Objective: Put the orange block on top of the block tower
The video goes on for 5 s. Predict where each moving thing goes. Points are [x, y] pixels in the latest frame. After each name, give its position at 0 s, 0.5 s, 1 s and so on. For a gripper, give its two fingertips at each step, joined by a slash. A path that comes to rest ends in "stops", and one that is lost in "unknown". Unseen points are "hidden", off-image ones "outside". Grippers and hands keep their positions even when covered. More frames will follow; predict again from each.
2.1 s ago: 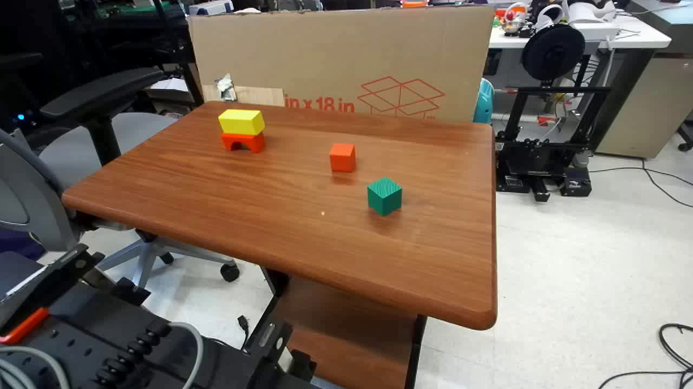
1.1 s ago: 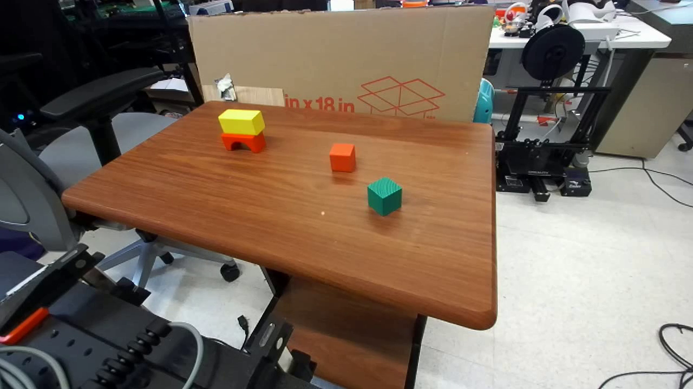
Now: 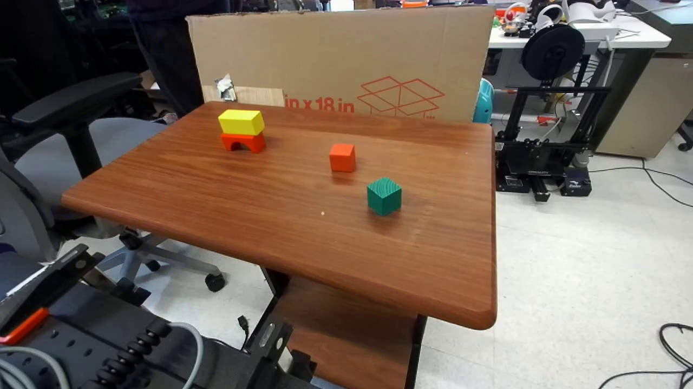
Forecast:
orange cube: [342, 158] [342, 158] [342, 158] [342, 158] [342, 158] [342, 158] [342, 158] [342, 158] [342, 158] [341, 157] [313, 126]
gripper: outside outside [344, 45]/[260, 44] [355, 82]/[283, 79] [365, 111]/[299, 107] [375, 133]/[313, 132] [373, 148]/[313, 147] [370, 151]/[310, 150] [367, 154]/[311, 153] [354, 162]/[325, 161] [348, 150]/[327, 149]

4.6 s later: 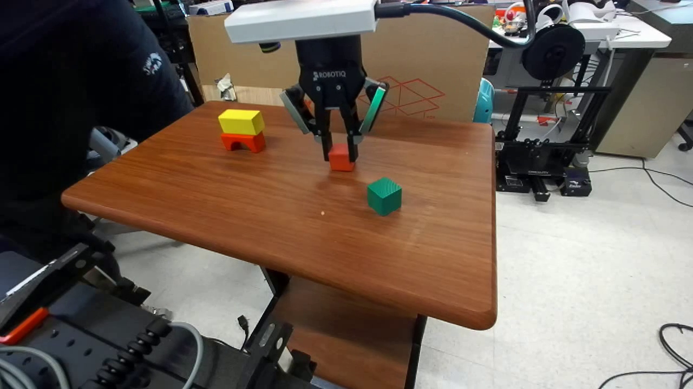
orange cube: [341, 157] [306, 118] [272, 80] [239, 45] [232, 60] [228, 75] [232, 92] [236, 98] [241, 103] stops
gripper: [351, 162]/[329, 161] [341, 141]/[320, 139] [289, 71]/[268, 69] [245, 49]/[225, 46] [227, 58]/[207, 55] [237, 80]/[219, 78] [238, 98]/[221, 95] [244, 103]/[226, 101] [250, 107]/[232, 105] [250, 107]/[232, 106] [263, 102]/[218, 100]

